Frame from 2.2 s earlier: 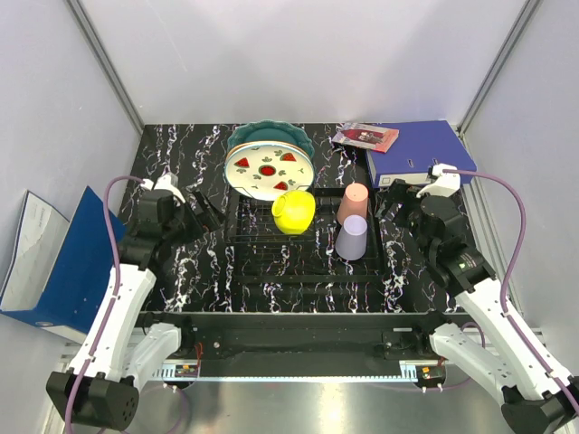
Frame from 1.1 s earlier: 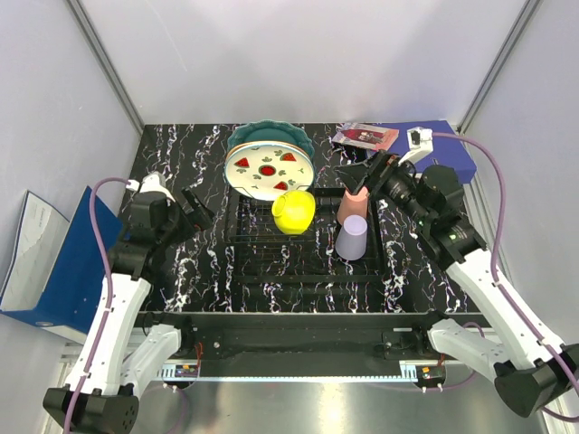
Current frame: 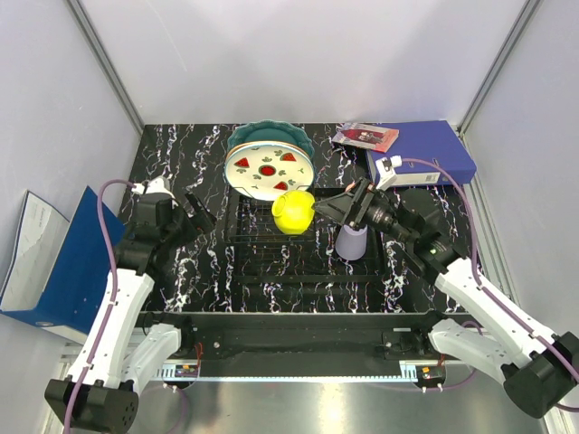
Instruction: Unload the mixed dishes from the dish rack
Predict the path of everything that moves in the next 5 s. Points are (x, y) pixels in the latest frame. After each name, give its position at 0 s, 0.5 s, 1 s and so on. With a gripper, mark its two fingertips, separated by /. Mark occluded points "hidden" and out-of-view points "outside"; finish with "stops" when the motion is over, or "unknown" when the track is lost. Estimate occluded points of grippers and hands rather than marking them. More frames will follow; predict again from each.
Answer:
yellow bowl: (294, 212) (294, 212) (294, 212) (294, 212) (292, 212) (293, 212) (292, 213) (292, 199) (294, 183) (297, 238) (296, 278)
robot's left gripper: (186, 234)/(214, 219) (187, 237)/(215, 222) (188, 237)/(215, 223) (188, 238)/(215, 223) (189, 241)/(216, 226) (189, 241)/(217, 226) (190, 243)/(217, 228) (186, 241)/(213, 226) (161, 226)/(190, 208) (150, 220)/(181, 203) (182, 216)/(213, 214)
robot's right gripper: (314, 205)/(324, 209) (307, 206)/(316, 211) (308, 206)/(316, 210) (307, 204)/(314, 208) (305, 206)/(311, 210) (302, 206)/(306, 211) (301, 212)/(301, 212) (297, 198)/(297, 198) (292, 186)/(292, 186) (293, 273)/(293, 273) (293, 315)/(293, 315)

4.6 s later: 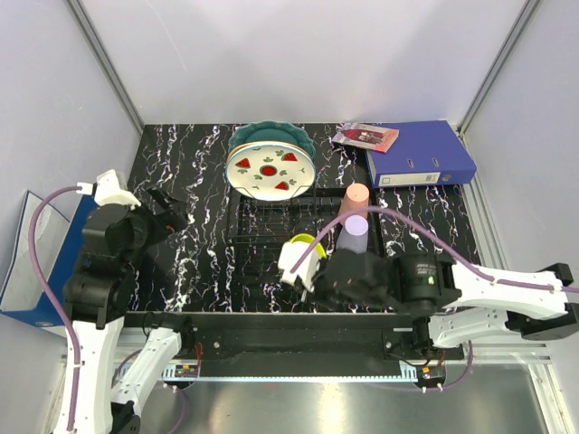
yellow bowl: (306, 255) (293, 285) (271, 281) (256, 277) (248, 276) (248, 275) (246, 276) (244, 276) (237, 268) (221, 251) (205, 216)
robot's left gripper: (153, 217)/(185, 202) (185, 221)/(216, 222) (204, 235)/(230, 242) (209, 237)/(232, 250) (211, 250)/(232, 261) (218, 257)/(229, 264) (228, 261)/(229, 262) (229, 261)/(229, 261) (221, 256)/(221, 256) (205, 245)/(205, 245) (184, 223)/(184, 223)
robot's right gripper: (298, 285)/(298, 285) (294, 317)/(294, 317) (276, 310)/(276, 310) (257, 302)/(257, 302) (254, 298)/(254, 298) (250, 298)/(250, 298) (248, 299)/(248, 299) (245, 299)/(245, 299) (244, 299)/(243, 286) (252, 304)/(252, 269) (294, 289)/(306, 247)

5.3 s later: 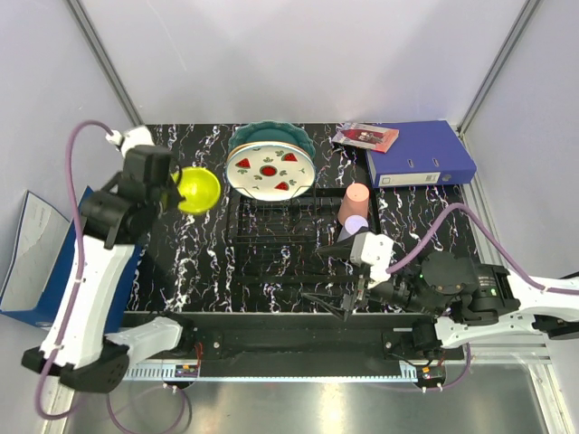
yellow bowl: (196, 190) (192, 164) (198, 143) (197, 139) (197, 150) hidden hidden (195, 155) stops
robot's left gripper: (170, 193)/(170, 193) (172, 167)/(172, 167) (178, 143)/(178, 143) (183, 148)/(183, 148) (180, 154)/(181, 152) (174, 158)/(186, 147) (197, 123)/(226, 103) (142, 150)/(176, 126) (167, 169)/(203, 155) (205, 158)/(241, 158) (216, 139)/(247, 156)
robot's right gripper: (302, 291)/(314, 250) (319, 272)/(337, 234) (338, 249)/(364, 218) (349, 237)/(379, 211) (351, 235)/(383, 211) (352, 236)/(383, 213) (336, 219)/(372, 198) (353, 102)/(396, 100) (376, 148)/(407, 158) (380, 158)/(408, 169) (367, 171)/(393, 178)

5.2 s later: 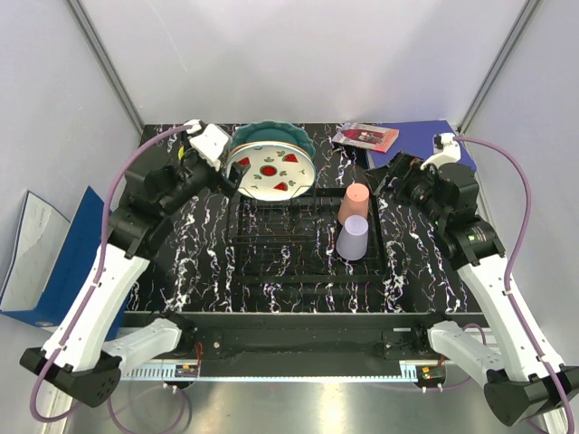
white watermelon-pattern plate: (271, 172) (271, 172) (271, 172) (270, 172) (269, 173) (265, 179) (270, 189) (274, 193) stops
robot's left gripper: (221, 139)/(249, 164) (249, 140)/(264, 167) (255, 143)/(260, 152) (255, 144)/(260, 152) (253, 145)/(258, 152) (251, 127)/(254, 132) (246, 113)/(248, 116) (233, 104)/(259, 141) (244, 143)/(262, 181) (266, 164)/(275, 188) (273, 173)/(274, 176)
robot's right gripper: (366, 173)/(392, 180) (364, 172)/(390, 180) (361, 174)/(386, 181) (360, 176)/(385, 184) (360, 175)/(384, 183) (360, 174)/(384, 183) (359, 175)/(384, 183) (358, 174)/(382, 183) (356, 176)/(379, 184) stops

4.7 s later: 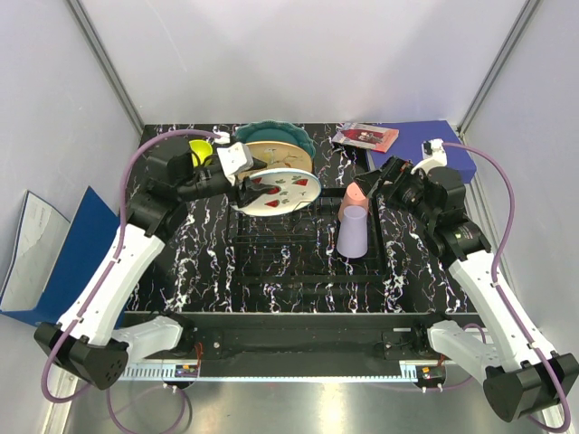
white watermelon-pattern plate: (274, 193) (277, 191) (272, 185) (270, 145) (272, 123) (291, 134) (317, 156) (333, 165) (340, 181) (368, 174) (415, 148)
robot's left gripper: (268, 167)/(275, 186) (273, 173)/(274, 176) (268, 166)/(270, 169) (255, 127)/(257, 130) (225, 88)/(228, 90) (277, 127)/(279, 126) (293, 133)/(294, 132) (317, 146)/(318, 146) (307, 117)/(321, 115) (221, 96)/(237, 90) (209, 123)/(226, 122)
robot's right gripper: (356, 178)/(379, 186) (356, 180)/(379, 188) (356, 180)/(379, 189) (357, 180)/(379, 188) (373, 176)/(395, 187) (384, 175)/(405, 184) (372, 170)/(385, 177) (360, 158)/(362, 159) (367, 164)/(368, 164) (392, 170)/(394, 171) (448, 142)/(449, 144)

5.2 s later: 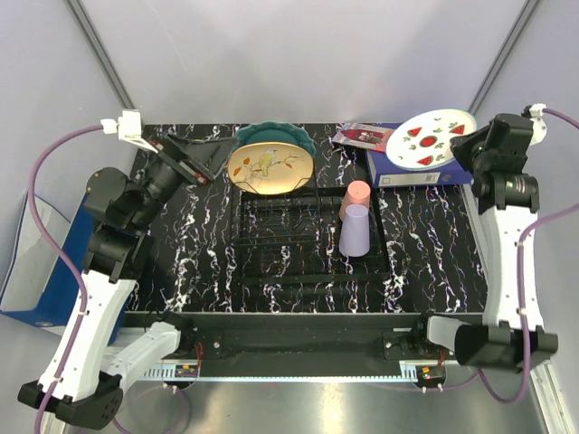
white watermelon-pattern plate: (431, 139) (431, 193) (428, 201) (425, 207) (424, 206) (418, 214) stops
robot's left gripper: (218, 140)/(236, 137) (227, 162)/(245, 163) (237, 179)/(255, 178) (240, 186)/(259, 183) (246, 195)/(265, 192) (248, 205)/(266, 201) (243, 200)/(263, 197) (224, 169)/(251, 169) (200, 126)/(239, 127) (193, 135)/(234, 137) (221, 138)/(253, 169)
robot's right gripper: (457, 141)/(458, 143) (452, 200)/(452, 202) (448, 214)/(448, 215) (445, 213)/(445, 215) (442, 210)/(443, 212) (431, 224)/(435, 242) (442, 204)/(448, 231) (428, 138)/(449, 159) (361, 117)/(404, 113) (340, 147)/(373, 137) (342, 179)/(368, 169)

